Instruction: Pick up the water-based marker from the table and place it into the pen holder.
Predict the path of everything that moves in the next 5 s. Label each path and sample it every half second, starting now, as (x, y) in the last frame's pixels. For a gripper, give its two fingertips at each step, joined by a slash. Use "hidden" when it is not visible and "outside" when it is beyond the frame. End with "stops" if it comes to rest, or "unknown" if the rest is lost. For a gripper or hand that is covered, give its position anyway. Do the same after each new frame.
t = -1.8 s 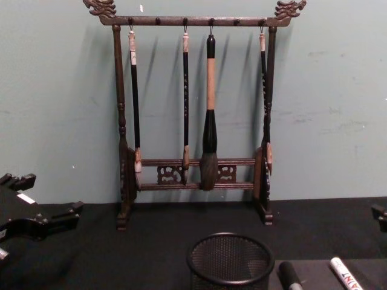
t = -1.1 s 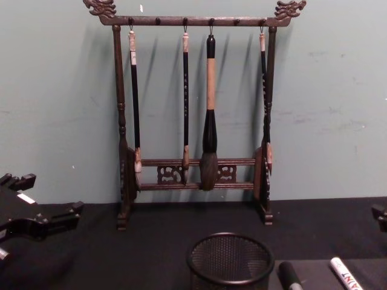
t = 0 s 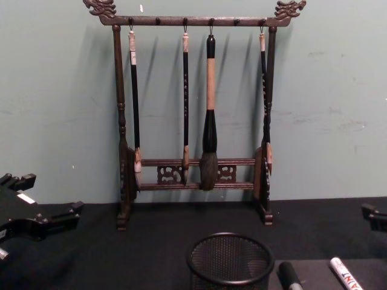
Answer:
white paint marker: (348, 277) (348, 277) (348, 277) (348, 277) (348, 277) (348, 277) (348, 277) (348, 277) (345, 279) (324, 237) (299, 184)
robot's right gripper: (366, 211)/outside (347, 238)/outside (337, 261)/(383, 247) (333, 280)/(379, 265) (332, 288)/(378, 272) outside/(378, 277) outside/(378, 279) outside/(373, 280) (348, 289)/(363, 283) (351, 284)/(359, 281) (322, 188)/(330, 185)

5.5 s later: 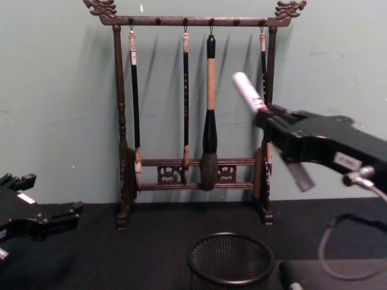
white paint marker: (273, 132) (254, 157) (235, 183) (216, 208) (216, 212) (216, 214) (230, 240) (239, 258) (233, 253) stops
robot's right gripper: (258, 115)/(267, 113) (214, 152)/(223, 149) (203, 179)/(212, 176) (201, 190)/(210, 187) (200, 195)/(209, 192) (201, 196)/(210, 192) (199, 195)/(211, 190) (185, 199)/(220, 186) (191, 172)/(240, 157) (269, 149)/(317, 136) (303, 236)/(349, 215)

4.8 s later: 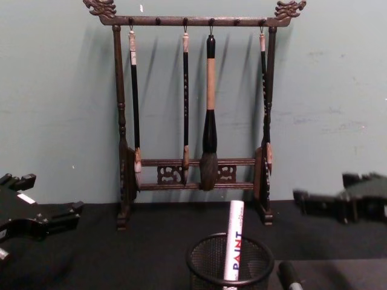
black and grey marker: (292, 281) (292, 281) (292, 281) (292, 281) (292, 281) (292, 281) (292, 281) (291, 282) (289, 283) (297, 264) (309, 213)
robot's right gripper: (300, 202)/(347, 183) (294, 264)/(338, 240) (279, 279)/(322, 255) (274, 286)/(318, 263) outside/(317, 270) outside/(318, 276) outside/(317, 277) outside/(308, 280) (292, 289)/(301, 284) (290, 268)/(300, 264) (298, 186)/(307, 183)

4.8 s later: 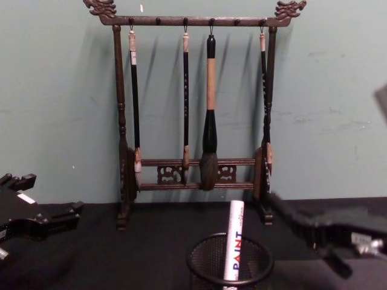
black and grey marker: (309, 236) (308, 178) (282, 178) (250, 191) (223, 204) (219, 209) (214, 215) (211, 235) (207, 258) stops
robot's right gripper: (291, 215)/(300, 212) (298, 149)/(308, 148) (248, 162)/(258, 159) (219, 173)/(229, 170) (206, 184)/(216, 180) (200, 192)/(210, 188) (198, 197)/(208, 193) (192, 197)/(211, 191) (179, 201)/(221, 186) (198, 133)/(248, 123) (283, 134)/(332, 125)

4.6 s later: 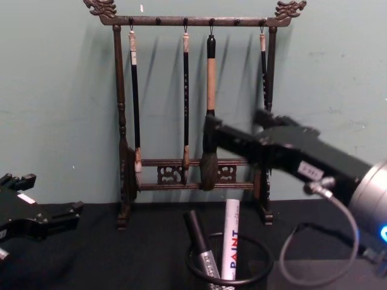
robot's right gripper: (214, 121)/(263, 113) (299, 151)/(348, 140) (332, 214)/(381, 197) stops

